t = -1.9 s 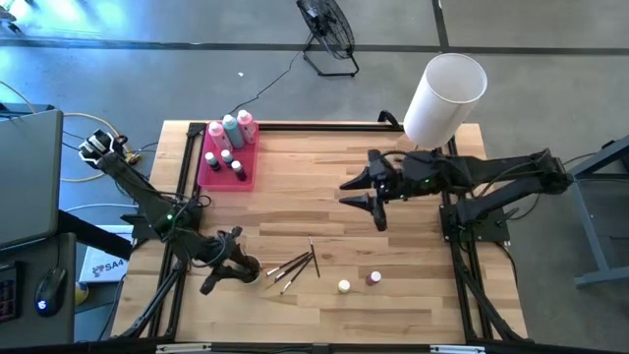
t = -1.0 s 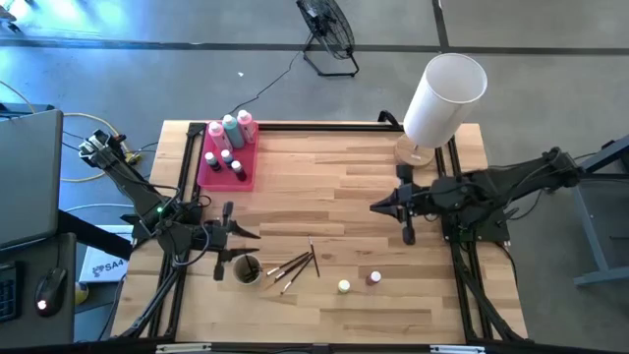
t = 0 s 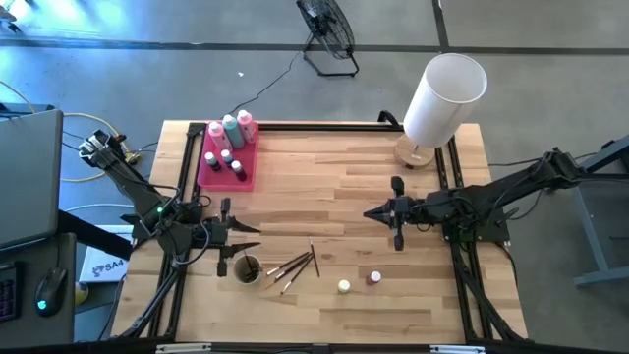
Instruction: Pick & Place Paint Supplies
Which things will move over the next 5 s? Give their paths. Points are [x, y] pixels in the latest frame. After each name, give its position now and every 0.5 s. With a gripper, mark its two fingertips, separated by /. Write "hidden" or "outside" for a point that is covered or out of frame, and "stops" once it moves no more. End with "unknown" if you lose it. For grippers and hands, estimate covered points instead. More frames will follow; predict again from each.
robot's left gripper: [262, 232]/[261, 243] [262, 230]/[262, 241] [262, 216]/[263, 226] [274, 202]/[275, 212] [275, 202]/[276, 212] [276, 209]/[276, 219] [277, 225]/[275, 235] [278, 225]/[275, 235] [282, 219]/[280, 229] [293, 209]/[296, 217] [305, 209]/[310, 215]
robot's right gripper: [364, 214]/[364, 214] [384, 198]/[384, 198] stops

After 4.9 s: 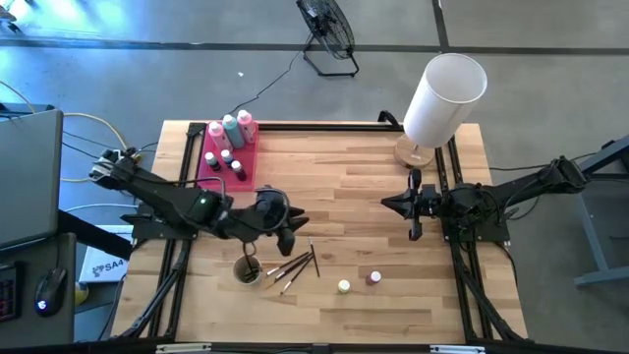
thin dark paintbrush: [314, 258] [314, 258] [314, 258] [314, 258] [314, 258] [314, 258] [314, 258] [314, 258] [312, 258] [313, 248] [314, 233]
robot's left gripper: [305, 210]/[309, 217] [306, 219]/[313, 222] [303, 230]/[310, 232] [307, 227]/[314, 230] [307, 231]/[314, 234] [306, 234]/[313, 236] [303, 235]/[310, 237] [304, 235]/[307, 236] [306, 235]/[306, 235] [324, 228]/[324, 228] [326, 212]/[326, 212]

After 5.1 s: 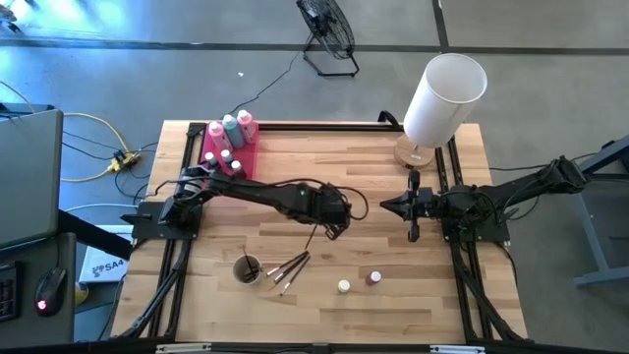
robot's left gripper: [325, 208]/[325, 208] [320, 203]/[320, 203] [306, 202]/[306, 202] [289, 199]/[289, 199] [277, 216]/[277, 216] [256, 230]/[256, 230] [252, 237]/[252, 237] [252, 243]/[252, 243] [250, 246]/[250, 246] [248, 242]/[253, 248] [252, 237]/[257, 243]

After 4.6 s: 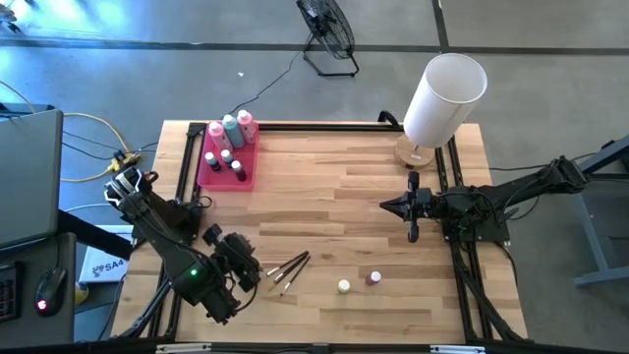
robot's left gripper: [249, 240]/[254, 247] [252, 237]/[257, 243] [255, 240]/[260, 246] [259, 246]/[264, 253] [263, 239]/[268, 246] [273, 224]/[277, 231] [280, 221]/[284, 229] [303, 229]/[305, 236] [306, 217]/[307, 225] [308, 234]/[308, 242] [315, 234]/[315, 242]

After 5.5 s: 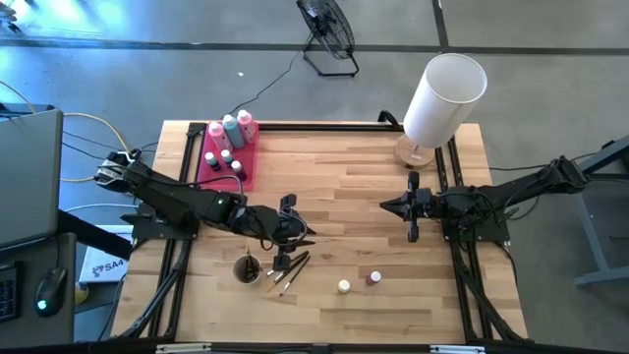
robot's right gripper: [380, 205]/[380, 205] [380, 205]/[380, 205] [380, 205]/[380, 205] [380, 205]/[380, 205] [380, 205]/[380, 205] [380, 205]/[380, 205] [380, 205]/[380, 205] [380, 205]/[380, 205] [380, 205]/[380, 205] [383, 219]/[383, 218] [383, 218]/[383, 218]

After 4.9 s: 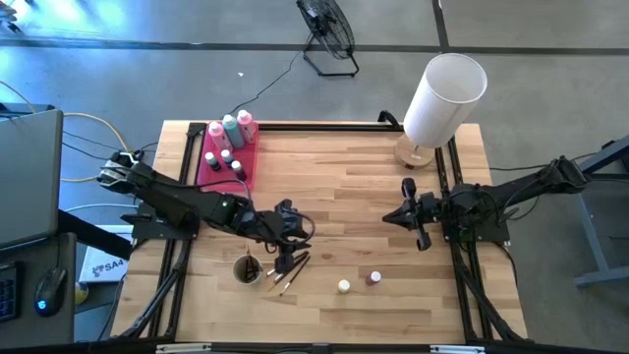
robot's left gripper: [311, 238]/[311, 245] [318, 232]/[319, 240] [310, 244]/[312, 250] [300, 260]/[304, 265] [298, 261]/[301, 266] [303, 252]/[307, 257] [310, 242]/[312, 245] [300, 242]/[301, 243] [292, 246]/[297, 252] [287, 253]/[291, 259] [290, 255]/[293, 259]

